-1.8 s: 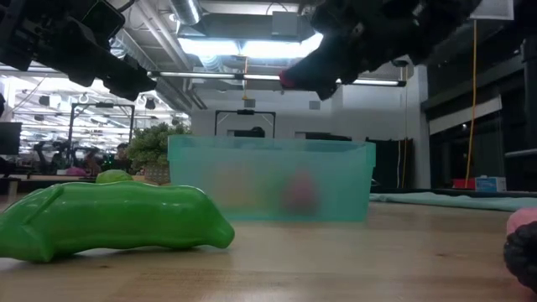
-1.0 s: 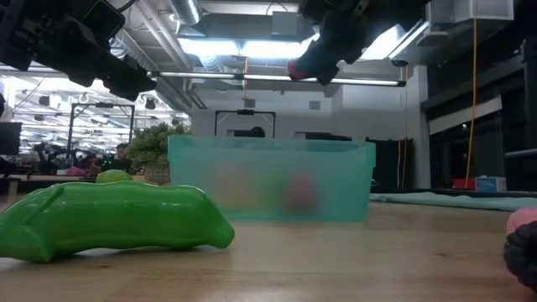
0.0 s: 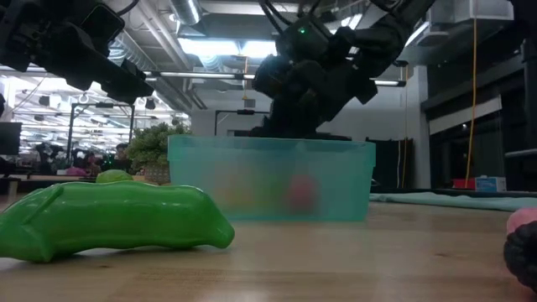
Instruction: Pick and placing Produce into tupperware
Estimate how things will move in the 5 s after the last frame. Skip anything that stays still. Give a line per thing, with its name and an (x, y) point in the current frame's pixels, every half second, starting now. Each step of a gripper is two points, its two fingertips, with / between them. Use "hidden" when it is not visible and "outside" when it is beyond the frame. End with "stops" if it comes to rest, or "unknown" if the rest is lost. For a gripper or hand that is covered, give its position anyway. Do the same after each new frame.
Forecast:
robot's right gripper: (242, 158)/(240, 163) (235, 164)/(233, 168) (237, 167)/(234, 171) (239, 177)/(237, 180) (236, 176)/(234, 180) (233, 171)/(233, 179) (234, 159)/(232, 166) (271, 83)/(263, 95) (353, 36)/(338, 50) (382, 58)/(365, 71) (380, 57)/(364, 71)

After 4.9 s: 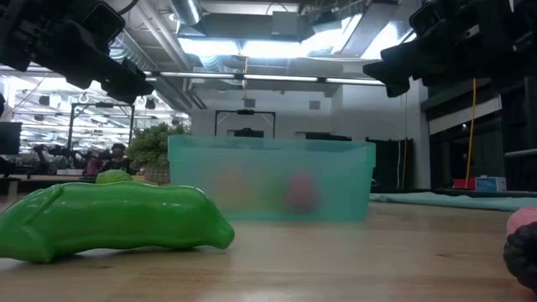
robot's left gripper: (152, 90)/(128, 76) (164, 92)/(149, 80) (201, 103)/(199, 98) (229, 115)/(228, 110) (239, 113)/(238, 106) (237, 126)/(236, 121) (234, 146)/(233, 142) (235, 145)/(233, 144) (232, 144)/(232, 147) (240, 154)/(237, 154) (245, 158)/(240, 158)
robot's right gripper: (380, 57)/(364, 71) (380, 57)/(364, 71) (380, 58)/(364, 70) (369, 70)/(359, 83) (368, 78)/(359, 90) (368, 79)/(359, 91) (367, 73)/(358, 85) (367, 75)/(357, 83) (361, 79)/(355, 86) stops

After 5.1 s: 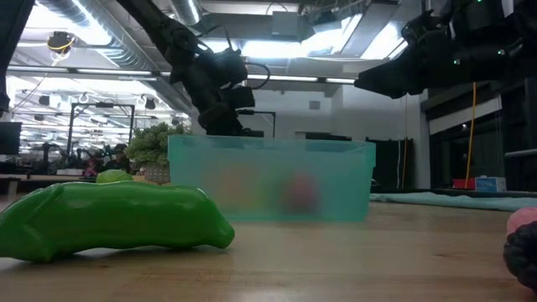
robot's left gripper: (247, 158)/(243, 158) (248, 168)/(243, 169) (247, 169)/(242, 170) (243, 170)/(240, 173) (244, 173)/(241, 175) (243, 183)/(240, 186) stops

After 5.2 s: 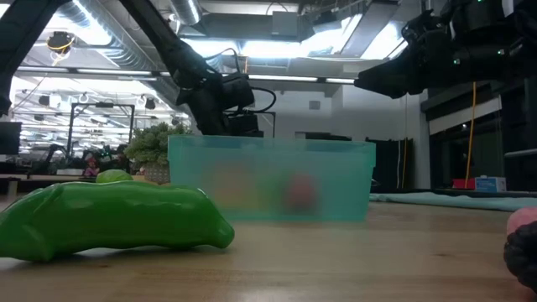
robot's left gripper: (246, 183)/(244, 185) (247, 182)/(246, 183) (246, 182)/(246, 182) (249, 181)/(249, 181) (253, 179)/(253, 179) (252, 179)/(251, 181) (246, 183)/(244, 187) (247, 181)/(246, 185) (249, 181)/(247, 184) (248, 189)/(247, 194) (249, 189)/(248, 194)

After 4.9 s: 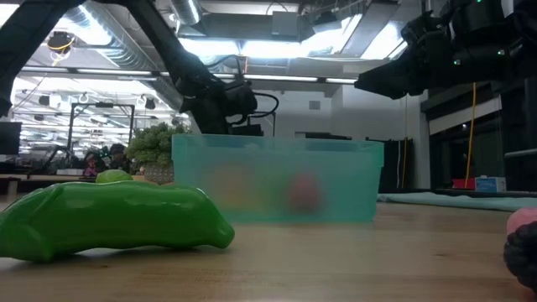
round orange fruit: hidden hidden hidden (244, 152) (244, 130) (244, 108) (244, 90) (245, 77) (246, 65) (238, 89) (230, 114)
robot's left gripper: (249, 189)/(248, 194) (249, 190)/(248, 194) (248, 181)/(246, 185) (241, 150)/(239, 151) (234, 119)/(231, 115) (242, 107)/(237, 101) (257, 95)/(251, 86) (262, 88)/(257, 77) (254, 80)/(249, 66) (237, 111)/(234, 99) (231, 123)/(229, 113)
robot's right gripper: (359, 80)/(355, 86) (359, 80)/(355, 86) (359, 80)/(355, 86) (359, 80)/(355, 86) (359, 80)/(355, 86) (359, 80)/(355, 86) (362, 89)/(357, 95) (374, 68)/(361, 81) (401, 45)/(384, 59) (410, 61)/(392, 75) (411, 64)/(393, 78)

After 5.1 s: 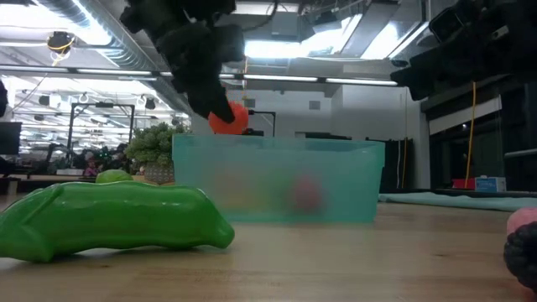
round orange fruit: (228, 119) (232, 149) (235, 179) (235, 186) stops
robot's left gripper: (232, 132)/(230, 122) (238, 172)/(237, 168) (241, 188)/(241, 186) (242, 186)/(242, 183) (260, 106)/(255, 93) (226, 79)/(212, 61) (191, 81)/(173, 65) (159, 91)/(149, 78) (134, 121)/(138, 111) (114, 128)/(127, 121) (120, 134)/(131, 130)
robot's right gripper: (411, 64)/(392, 78) (411, 64)/(393, 79) (411, 65)/(393, 79) (411, 66)/(393, 80) (412, 67)/(394, 82) (412, 62)/(394, 78) (418, 49)/(397, 67) (403, 65)/(386, 80) (385, 86)/(375, 98) (379, 92)/(370, 102) (378, 94)/(369, 104)

